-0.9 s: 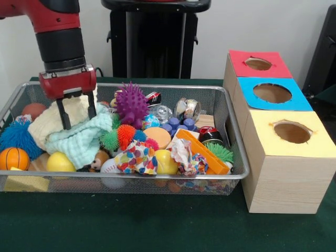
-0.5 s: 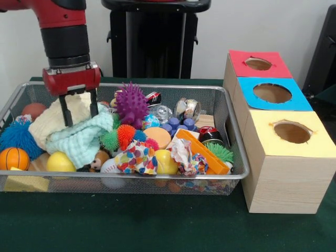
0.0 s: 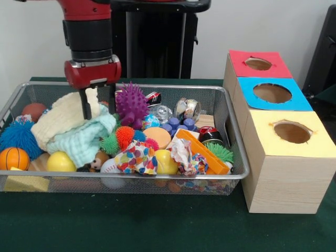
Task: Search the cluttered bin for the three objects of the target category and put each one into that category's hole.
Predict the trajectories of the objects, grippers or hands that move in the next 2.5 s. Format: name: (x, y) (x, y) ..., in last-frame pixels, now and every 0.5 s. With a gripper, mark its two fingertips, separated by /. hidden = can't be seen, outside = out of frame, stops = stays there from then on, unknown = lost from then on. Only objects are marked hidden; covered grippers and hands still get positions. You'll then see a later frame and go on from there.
purple spiky toy: (132, 106) (134, 106) (142, 104) (147, 103) (138, 105) (135, 108)
gripper: (108, 114)/(91, 119) (121, 108)/(105, 112) (131, 104)/(114, 107) (147, 98)/(131, 101) (133, 96)/(116, 97) (123, 98)/(105, 99)

